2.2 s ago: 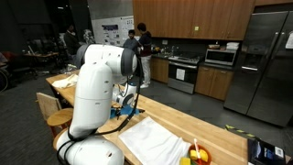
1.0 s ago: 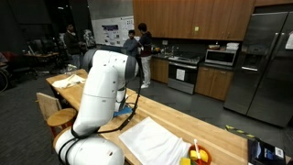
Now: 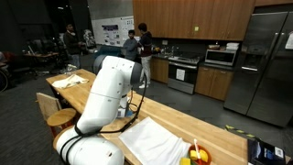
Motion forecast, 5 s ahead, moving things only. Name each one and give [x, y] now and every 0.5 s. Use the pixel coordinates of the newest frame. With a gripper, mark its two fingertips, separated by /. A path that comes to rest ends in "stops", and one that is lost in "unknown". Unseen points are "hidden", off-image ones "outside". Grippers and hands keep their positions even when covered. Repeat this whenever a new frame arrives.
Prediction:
gripper: [125, 112]/[116, 114] [123, 111]/[114, 114] [125, 108]/[116, 111] [133, 98]/[125, 100] [134, 102]/[126, 103] [133, 104]/[124, 104] [133, 105]/[124, 105] [131, 106]/[122, 105] [127, 105]/[119, 102] [124, 105]/[117, 100] [119, 106]/[112, 101]

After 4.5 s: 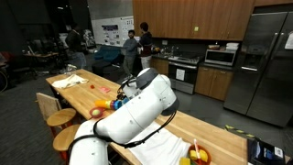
stack of colorful cups: [108, 104] [108, 104] [108, 104] [111, 103] [115, 101] [122, 101] hidden hidden hidden hidden hidden
gripper: [124, 105]/[117, 100] [119, 106]/[113, 101] [116, 105]/[111, 102] [115, 104]/[113, 102] [118, 100]/[117, 100] [124, 99]/[123, 99] [126, 101]/[125, 101] [127, 103]/[126, 103] [126, 101]/[125, 100] [123, 97]/[122, 97] [125, 94]/[124, 94]

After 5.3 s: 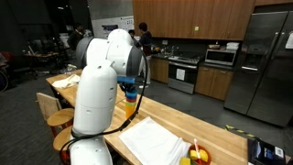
stack of colorful cups: [130, 105] [134, 104] [138, 103] [138, 99] stops
gripper: [128, 97]/[127, 97] [131, 99]/[130, 99] [133, 95]/[132, 95] [133, 93]/[132, 93] [133, 95]/[132, 95] [134, 94]/[133, 94] [135, 93]/[134, 93] stops

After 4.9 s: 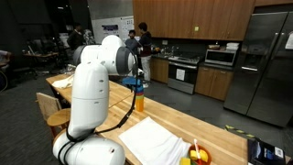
gripper: [136, 93]/[132, 92] [136, 92]/[131, 91] [137, 87]/[127, 87] [138, 80]/[128, 81] [137, 70]/[127, 71] [137, 70]/[127, 71] [137, 70]/[127, 71] [129, 70]/[119, 70] [125, 71]/[115, 71] [125, 72]/[115, 72] [118, 77]/[108, 77]

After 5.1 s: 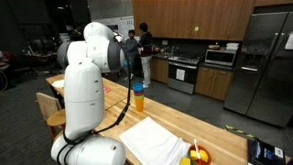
gripper: [117, 77]/[108, 78] [113, 80]/[104, 81] [108, 87]/[98, 88] [108, 87]/[98, 88] [107, 88]/[97, 88] [106, 89]/[96, 90] [105, 99]/[95, 99] [107, 104]/[97, 105] [114, 106]/[104, 108] [115, 105]/[106, 107] [111, 105]/[102, 105]

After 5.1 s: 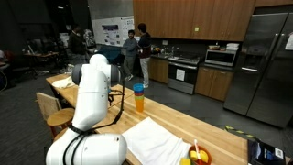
dark pink bowl: hidden hidden hidden hidden hidden [102, 111] [104, 114] [109, 121] [113, 127] [127, 125] [140, 120]
green ball: hidden hidden hidden hidden hidden hidden hidden hidden [110, 128] [124, 125] [136, 120]
gripper: [110, 106]/[101, 106] [108, 108]/[99, 108] [111, 109]/[101, 109] [110, 110]/[104, 110] [111, 108]/[111, 109] [111, 107]/[111, 107] [108, 109]/[107, 109] [110, 115]/[109, 115] [114, 127]/[114, 127] [129, 126]/[128, 126] [142, 121]/[141, 121]

